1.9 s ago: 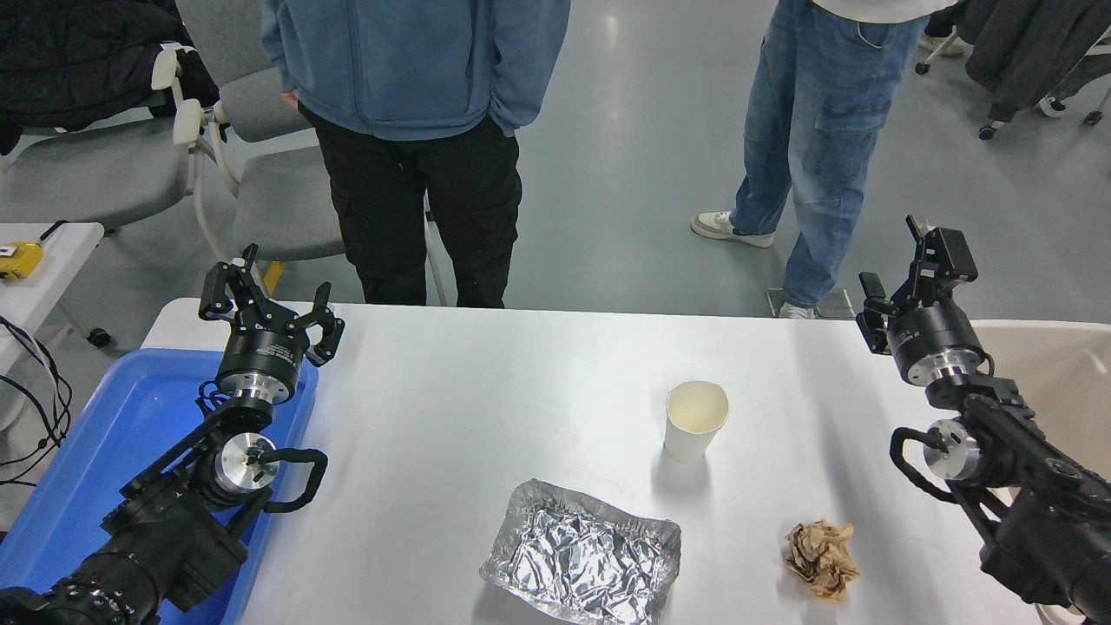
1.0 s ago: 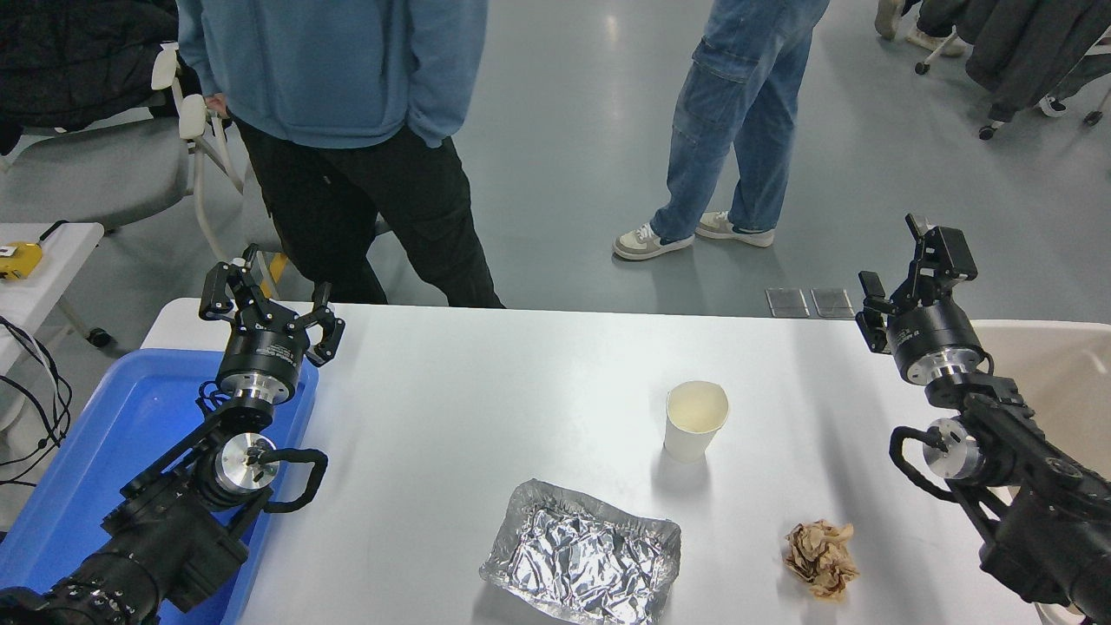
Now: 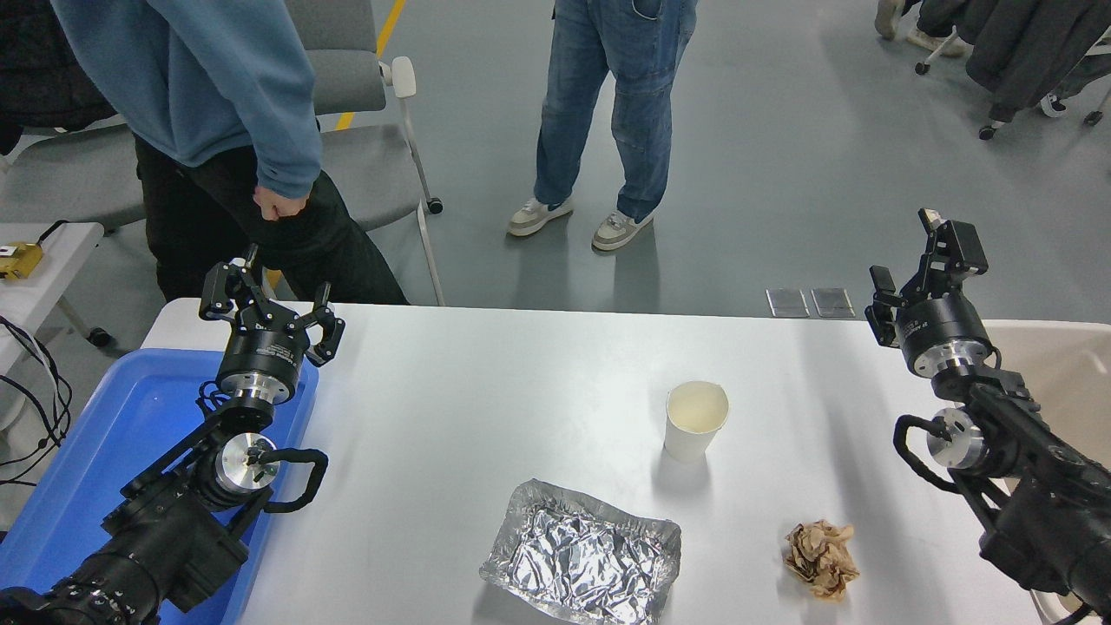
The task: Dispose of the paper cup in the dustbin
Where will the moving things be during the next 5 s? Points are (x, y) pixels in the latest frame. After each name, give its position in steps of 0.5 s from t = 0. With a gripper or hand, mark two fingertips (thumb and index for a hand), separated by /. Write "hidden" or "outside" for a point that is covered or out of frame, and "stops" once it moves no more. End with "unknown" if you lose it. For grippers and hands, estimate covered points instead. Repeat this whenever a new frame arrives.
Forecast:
white paper cup: (694, 420) (694, 420) (694, 420) (694, 420) (694, 420) (696, 421) (696, 422) (696, 422) (701, 424) (698, 401) (693, 344)
right gripper: (924, 210)/(877, 267) (867, 203)/(846, 267) (781, 212)/(802, 267) (708, 317)/(719, 320) (705, 404)/(715, 418) (707, 404)/(716, 418) (695, 410)/(705, 423) (692, 412)/(702, 427) (706, 413)/(714, 426) (707, 386)/(714, 399) (704, 321)/(713, 332)
human hand on the right: (267, 217)/(281, 214) (147, 111)/(142, 133) outside outside outside outside outside outside outside outside outside

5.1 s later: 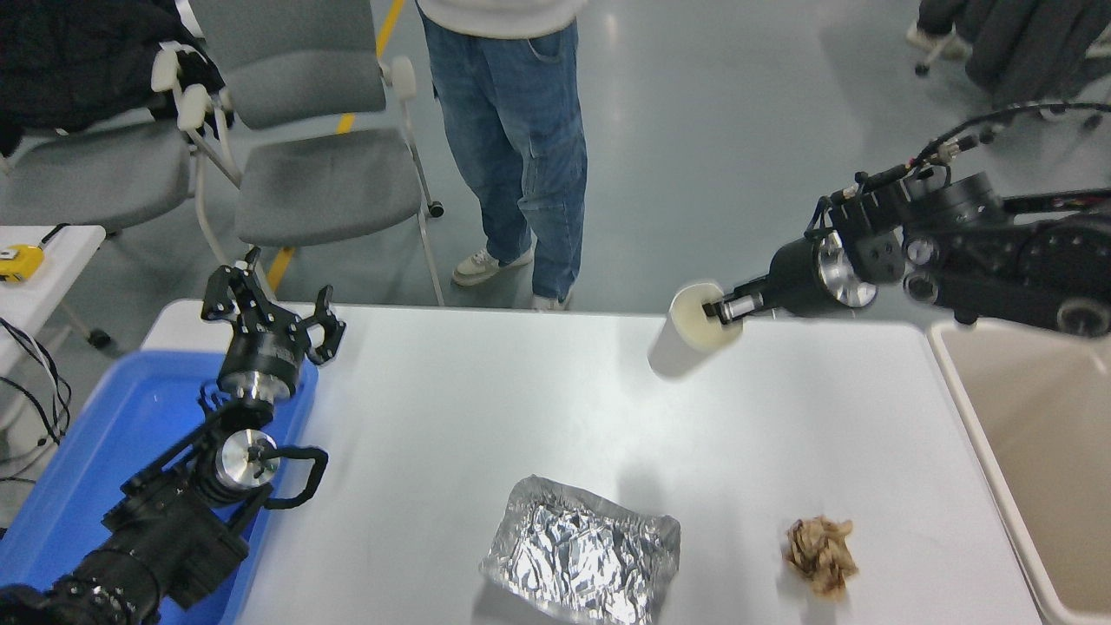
white paper cup: (693, 330) (715, 266) (858, 228) (1031, 255) hidden hidden hidden hidden hidden hidden hidden
right gripper: (705, 306)/(713, 316) (724, 235)/(732, 247) (882, 202)/(885, 213) outside outside outside outside outside outside outside outside
human hand on the right: outside outside outside outside (21, 148)/(28, 163) (24, 158)/(39, 169) (11, 173)/(47, 176) (10, 175)/(56, 191) (10, 173)/(48, 197) (9, 164)/(43, 185) (7, 149)/(32, 157)

